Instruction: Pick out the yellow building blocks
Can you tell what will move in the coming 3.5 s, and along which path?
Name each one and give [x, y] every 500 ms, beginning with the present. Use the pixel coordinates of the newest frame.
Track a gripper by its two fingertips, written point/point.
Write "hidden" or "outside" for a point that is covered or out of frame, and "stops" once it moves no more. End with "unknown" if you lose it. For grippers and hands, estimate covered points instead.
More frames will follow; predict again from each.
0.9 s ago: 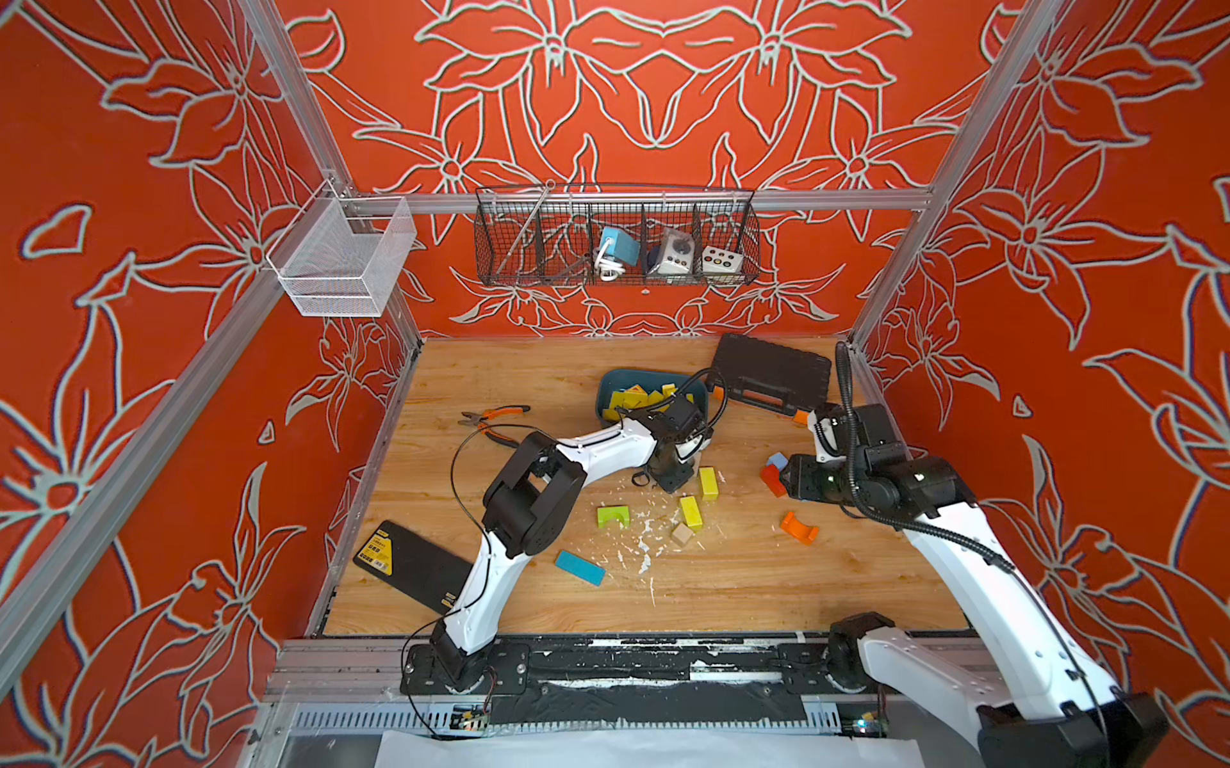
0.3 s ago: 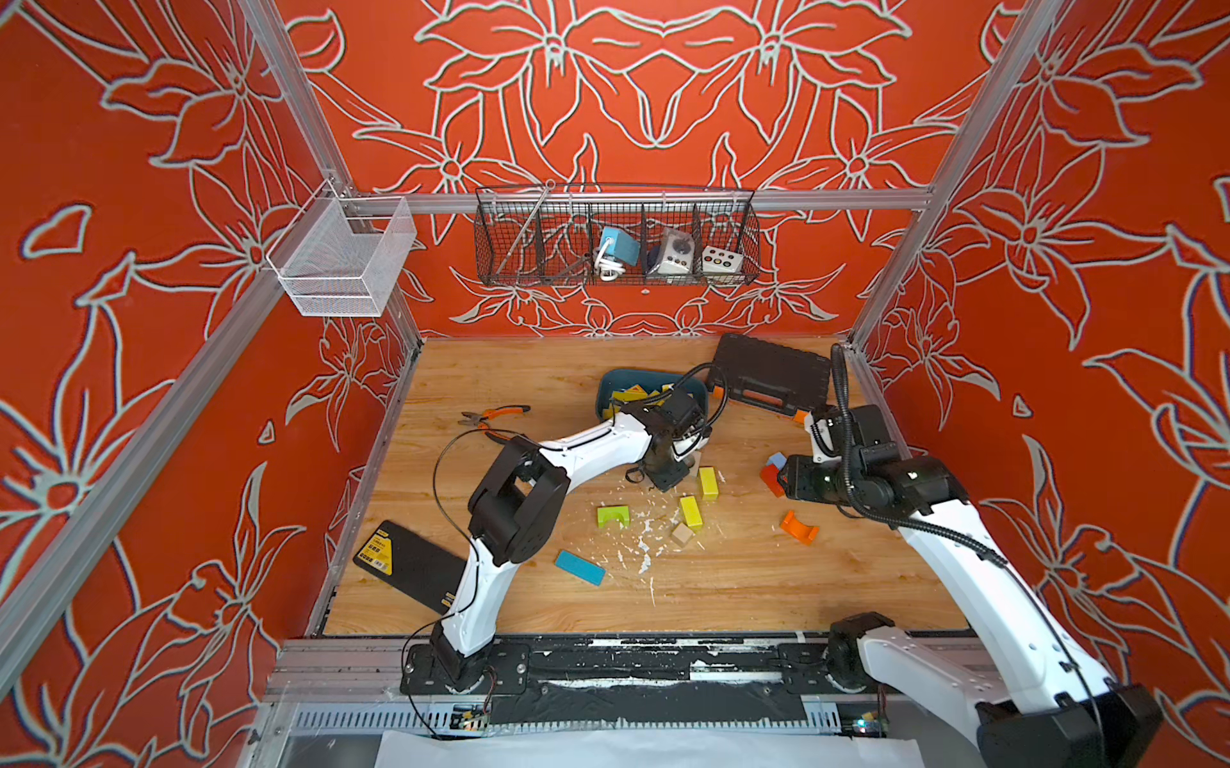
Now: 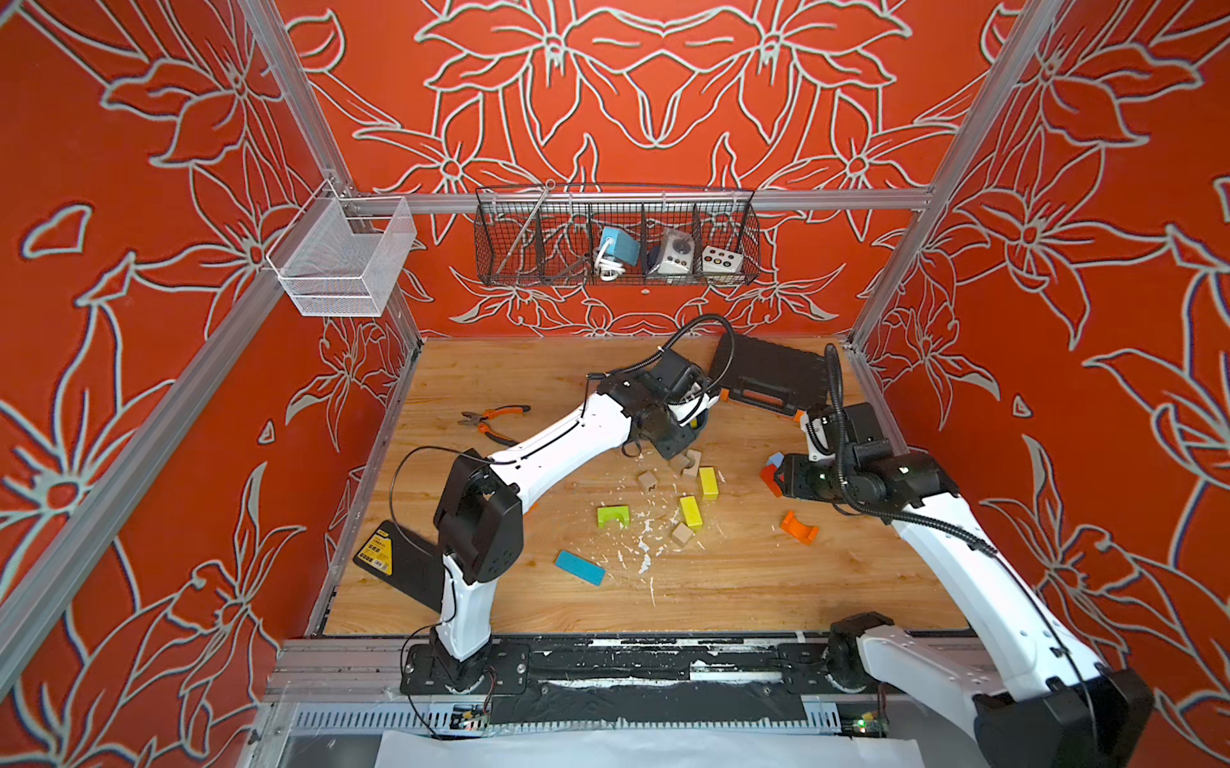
left gripper: [667, 457]/[680, 449] [625, 409]/[638, 401] [627, 420]/[640, 411] [627, 422]/[646, 407] [554, 407]/[568, 369] [527, 476]/[536, 435] [523, 503]/[532, 458] [532, 507]/[542, 461]
right gripper: [778, 486]/[778, 468] [776, 484]/[776, 468] [775, 484]/[775, 468] [767, 484]/[769, 467] [765, 451]/[764, 427] [786, 467]/[791, 438] [799, 478]/[807, 448] [786, 478]/[794, 451]

